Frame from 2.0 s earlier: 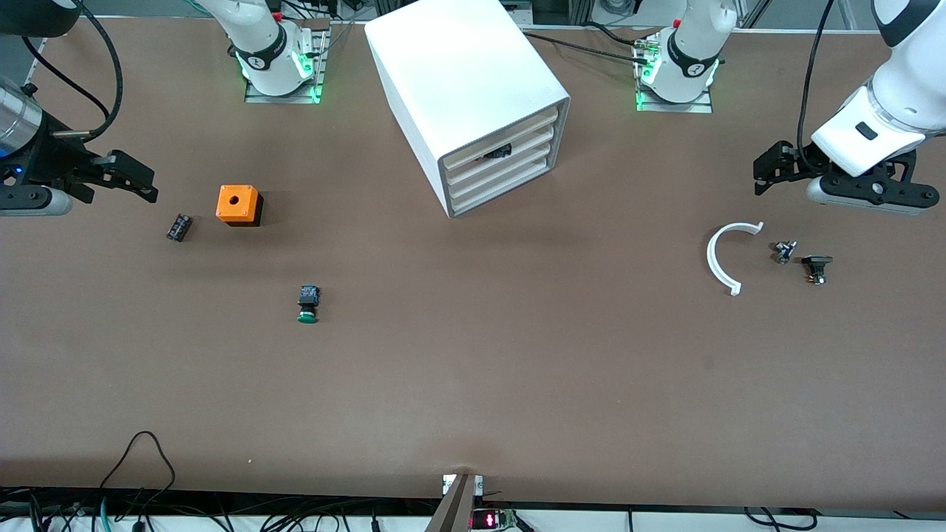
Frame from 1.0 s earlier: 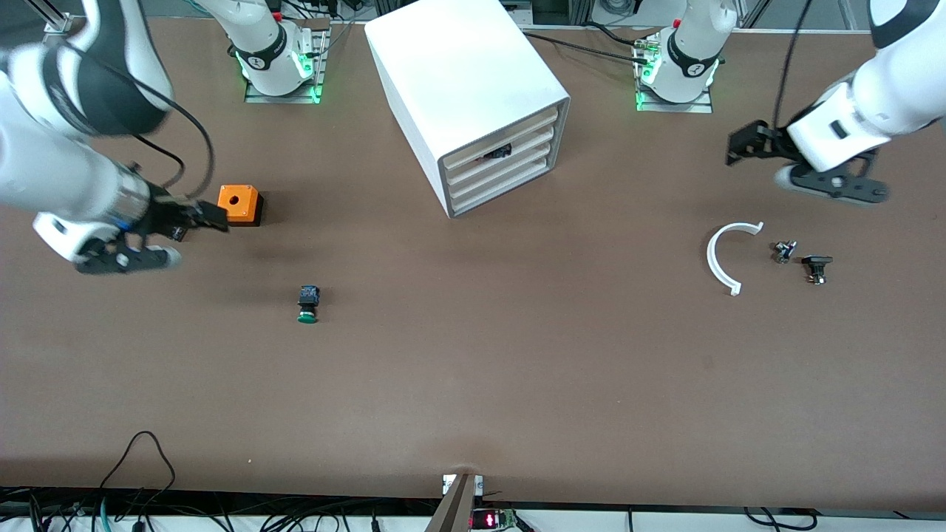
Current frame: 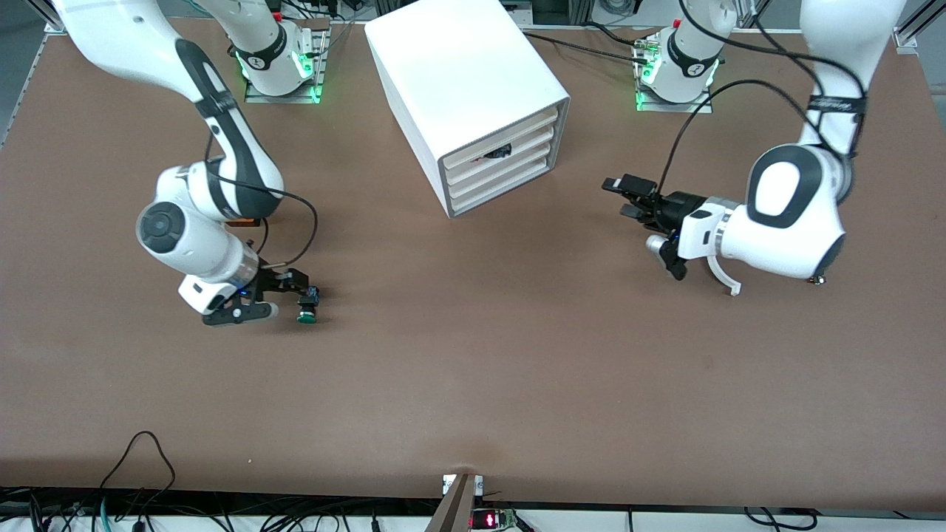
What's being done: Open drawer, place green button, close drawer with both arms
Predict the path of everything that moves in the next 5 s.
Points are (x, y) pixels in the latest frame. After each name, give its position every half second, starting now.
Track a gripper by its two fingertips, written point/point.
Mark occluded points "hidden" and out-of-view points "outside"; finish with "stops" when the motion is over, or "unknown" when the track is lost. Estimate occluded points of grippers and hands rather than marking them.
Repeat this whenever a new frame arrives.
green push button: (309, 304) (309, 304) (309, 304) (308, 306) (306, 306) (312, 298) (360, 279) (432, 256) (468, 249) (496, 246) (524, 242)
white drawer: (479, 133) (479, 133) (479, 133) (479, 133) (486, 144) (507, 180) (519, 201) stops
robot's left gripper: (604, 184)/(619, 208) (564, 178)/(572, 199) (538, 170)/(540, 187) (523, 158)/(523, 167) (522, 163)/(522, 166) (549, 205)/(550, 208) (568, 231)/(571, 238) (607, 222)/(625, 244) (664, 213)/(704, 229) (715, 231)/(765, 242) (715, 232)/(767, 243)
robot's right gripper: (261, 298)/(301, 292) (287, 303)/(324, 298) (292, 303)/(321, 299) (299, 305)/(316, 303) (292, 305)/(310, 303) (297, 291)/(316, 294) (353, 267)/(372, 276) (426, 245)/(441, 259) (490, 230)/(501, 245) (519, 232)/(528, 247) (525, 233)/(533, 248)

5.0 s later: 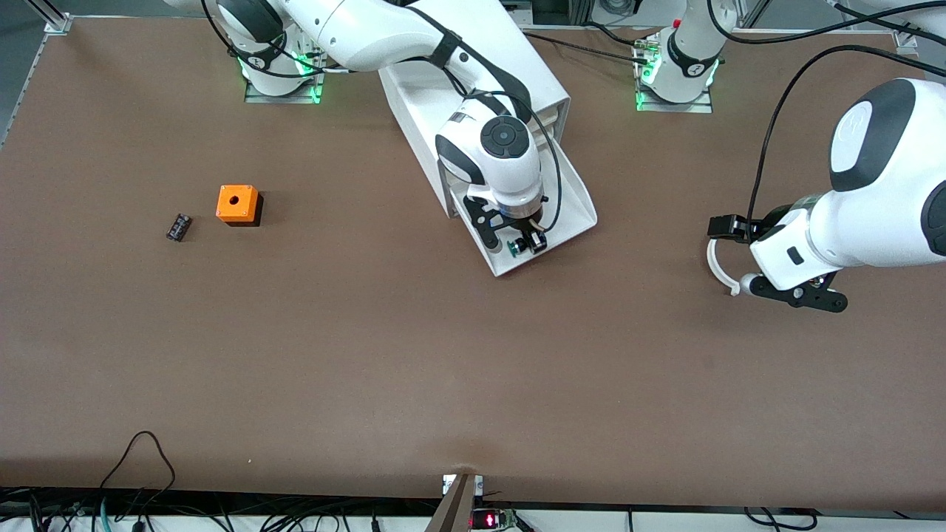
green push button: (525, 242) (526, 244) (526, 245) (526, 245) (526, 245) (525, 244) (507, 217) (494, 191) (488, 180) stops
white drawer: (520, 202) (520, 202) (520, 202) (520, 202) (520, 202) (519, 201) (501, 172) (488, 147) (482, 137) stops
robot's left gripper: (714, 232)/(767, 243) (714, 236)/(768, 242) (679, 249)/(731, 243) (597, 271)/(640, 259) (545, 261)/(580, 246) (538, 262)/(572, 246) (514, 233)/(550, 220) (502, 206)/(538, 196) (498, 198)/(534, 189) (495, 193)/(531, 184) (507, 202)/(544, 191)
robot's right gripper: (525, 233)/(533, 248) (514, 235)/(531, 267) (455, 254)/(480, 290) (349, 276)/(381, 311) (258, 291)/(295, 317) (191, 277)/(234, 291) (125, 246)/(176, 248) (93, 208)/(150, 209) (79, 197)/(139, 198) stops

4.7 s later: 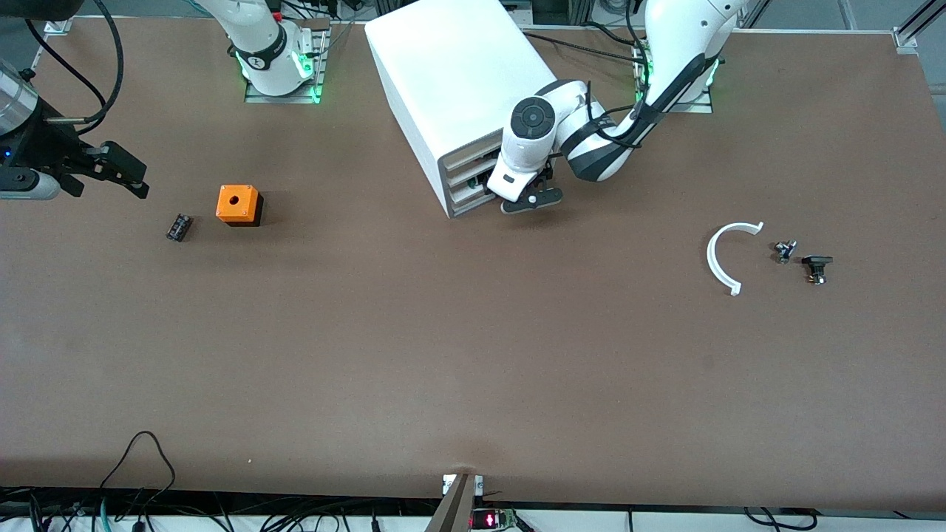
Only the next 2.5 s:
robot's left gripper: (497, 193)/(532, 184) (525, 213)/(565, 203) (590, 222)/(640, 221) (683, 231)/(739, 240) (746, 214)/(801, 225) (765, 198)/(822, 206)

